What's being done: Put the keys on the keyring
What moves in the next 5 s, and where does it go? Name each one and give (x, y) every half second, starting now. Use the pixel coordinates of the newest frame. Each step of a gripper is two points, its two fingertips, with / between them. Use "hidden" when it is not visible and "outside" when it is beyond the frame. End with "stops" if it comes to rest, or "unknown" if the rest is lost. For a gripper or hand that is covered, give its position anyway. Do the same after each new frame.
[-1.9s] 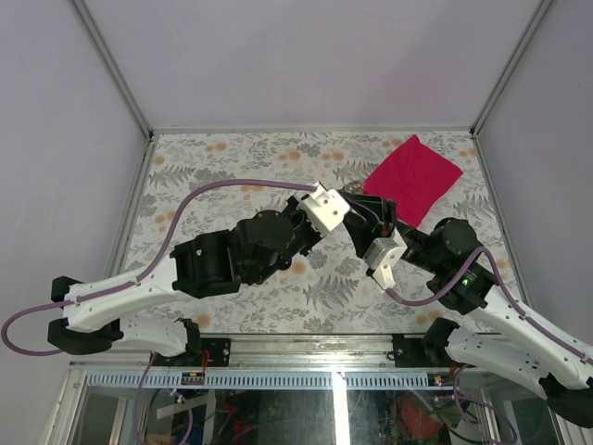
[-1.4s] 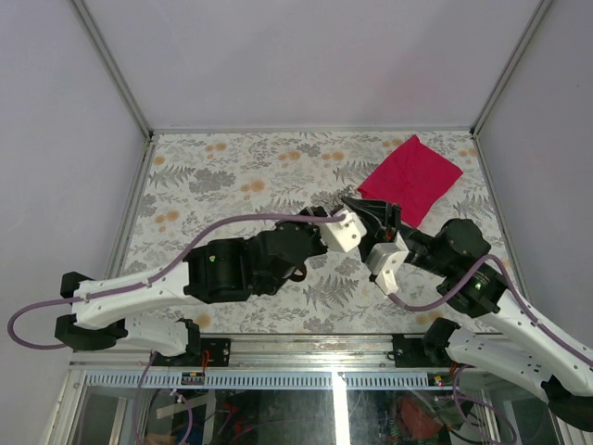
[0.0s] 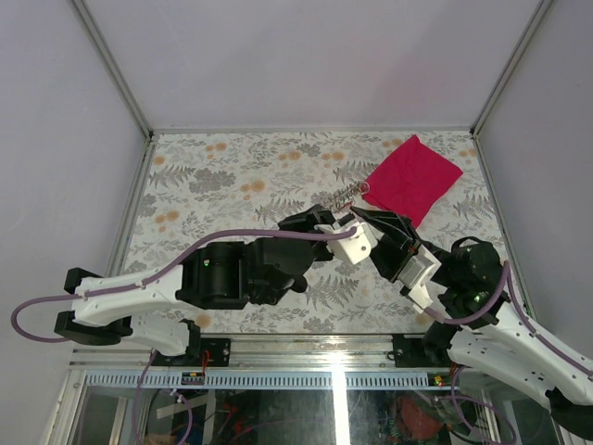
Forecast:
large metal keyring with tagged keys: (337, 211) (340, 212) (340, 212) (338, 213) (335, 215) (338, 217) (340, 220) (337, 248) (299, 252) (285, 209) (315, 247)
robot's left gripper: (320, 206)/(323, 210) (324, 210)/(326, 214) (324, 212)/(326, 216) (323, 212)/(326, 216) (325, 212)/(328, 216) (328, 216)/(330, 220) (317, 216)/(331, 236) (285, 224)/(298, 247) (283, 237)/(291, 257) (292, 159)/(311, 177) (284, 190)/(300, 211)
robot's right gripper: (341, 221)/(348, 208) (337, 218)/(342, 207) (335, 217)/(340, 208) (334, 213)/(338, 205) (337, 204)/(337, 204) (344, 203)/(344, 203) (347, 201)/(347, 201) (334, 229)/(334, 229) (306, 240)/(306, 240) (293, 197)/(293, 197) (308, 220)/(308, 220)

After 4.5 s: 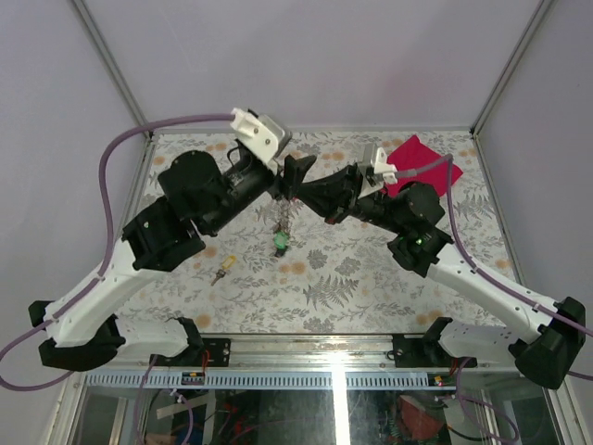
large metal keyring with tagged keys: (284, 206) (317, 250) (342, 254) (330, 250) (329, 244) (335, 244) (329, 243) (326, 242) (314, 250) (322, 254) (318, 257)
robot's left gripper: (293, 138)/(314, 156) (285, 197)/(299, 219) (281, 226)/(287, 243) (299, 232)/(302, 249) (319, 231)/(321, 242) (324, 231)/(326, 239) (328, 232)/(328, 235) (325, 234)/(325, 235) (318, 236)/(318, 237) (321, 251)/(321, 252) (316, 253)/(316, 254)
robot's right gripper: (289, 187)/(289, 187) (310, 229)/(310, 229) (340, 235)/(340, 235) (342, 241)/(342, 241) (340, 233)/(340, 233) (333, 229)/(333, 229) (330, 230)/(330, 230) (328, 233)/(328, 230) (336, 244)/(337, 231) (328, 256)/(328, 241) (324, 259)/(324, 244)

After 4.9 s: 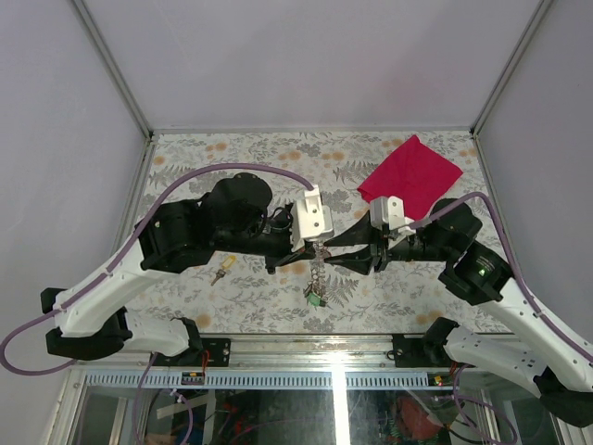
large metal keyring with tagged keys: (318, 257) (318, 260) (319, 263) (331, 264) (339, 267) (342, 261) (334, 245) (330, 244) (328, 246) (328, 250) (329, 254)
robot's left gripper: (315, 253)/(316, 254) (317, 252)/(317, 253) (299, 240)/(304, 266) (287, 239)/(293, 265) (298, 239)/(302, 262) (306, 239)/(309, 256) (311, 229)/(313, 239) (327, 231)/(330, 241) (331, 232)/(333, 242) (334, 238)/(334, 239) (330, 244)/(330, 245)
robot's right gripper: (325, 259)/(325, 244) (319, 254)/(319, 249) (324, 258)/(324, 258) (335, 259)/(335, 259) (341, 261)/(341, 261) (343, 253)/(343, 253) (339, 236)/(339, 236) (337, 233)/(337, 233) (334, 235)/(334, 235) (334, 238)/(334, 236) (343, 248)/(343, 235)

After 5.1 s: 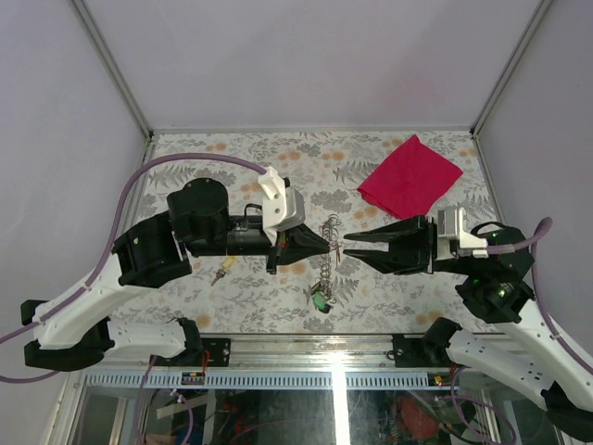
large metal keyring with tagged keys: (328, 255) (326, 259) (324, 264) (334, 267) (347, 267) (357, 276) (341, 251) (329, 246) (327, 249) (327, 250) (329, 253)
robot's left gripper: (331, 245)/(331, 246) (330, 252)/(330, 253) (327, 254)/(327, 256) (303, 231)/(310, 256) (305, 232)/(313, 253) (306, 230)/(313, 251) (317, 230)/(321, 252) (323, 229)/(325, 248) (334, 233)/(336, 248) (337, 236)/(338, 245) (338, 242)/(339, 243)
robot's right gripper: (342, 247)/(343, 235) (331, 255)/(331, 244) (326, 257)/(326, 257) (338, 260)/(338, 260) (352, 264)/(352, 264) (368, 271)/(368, 271) (348, 242)/(348, 242) (332, 236)/(332, 236) (334, 240)/(334, 240) (334, 243)/(334, 243) (335, 246)/(335, 244)

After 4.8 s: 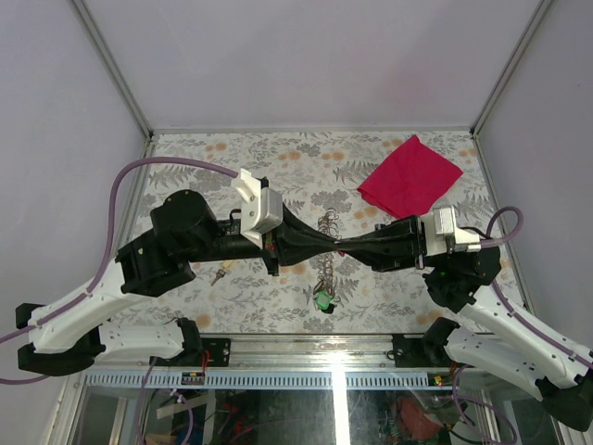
large metal keyring with tagged keys: (327, 250) (332, 256) (327, 260) (322, 261) (322, 262) (322, 265) (336, 269) (350, 274) (350, 271) (345, 259) (330, 246)
robot's left gripper: (338, 240)/(338, 241) (337, 245)/(337, 246) (332, 248)/(332, 249) (328, 252)/(329, 253) (329, 252)/(329, 254) (327, 250)/(328, 253) (297, 239)/(301, 254) (300, 235)/(304, 249) (304, 233)/(307, 248) (311, 233)/(313, 250) (319, 237)/(320, 250)
robot's right gripper: (334, 243)/(334, 243) (340, 252)/(340, 236) (340, 252)/(340, 240) (329, 255)/(328, 245) (328, 258)/(328, 247) (325, 255)/(325, 255) (340, 263)/(340, 263) (351, 271)/(351, 271) (359, 273)/(359, 273) (345, 249)/(345, 249) (339, 236)/(339, 236)

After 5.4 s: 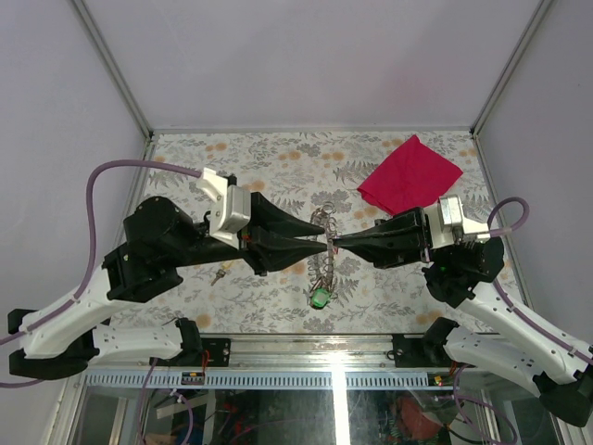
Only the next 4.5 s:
large metal keyring with tagged keys: (322, 247) (327, 248) (328, 249) (328, 254) (322, 262) (310, 270) (314, 276) (311, 274) (309, 274) (320, 270)
robot's left gripper: (327, 231)/(329, 243) (335, 232)/(336, 241) (338, 237)/(338, 239) (335, 243)/(335, 244) (328, 256)/(328, 257) (317, 266)/(318, 267) (317, 264)/(318, 265) (317, 264)/(318, 265) (315, 262)/(316, 265) (291, 241)/(293, 248)
robot's right gripper: (336, 239)/(336, 239) (336, 239)/(336, 239) (337, 241)/(337, 241) (347, 252)/(347, 236) (335, 257)/(335, 241) (327, 272)/(326, 258) (322, 273)/(321, 259) (316, 271)/(315, 265) (314, 268)/(314, 268) (326, 263)/(326, 263)

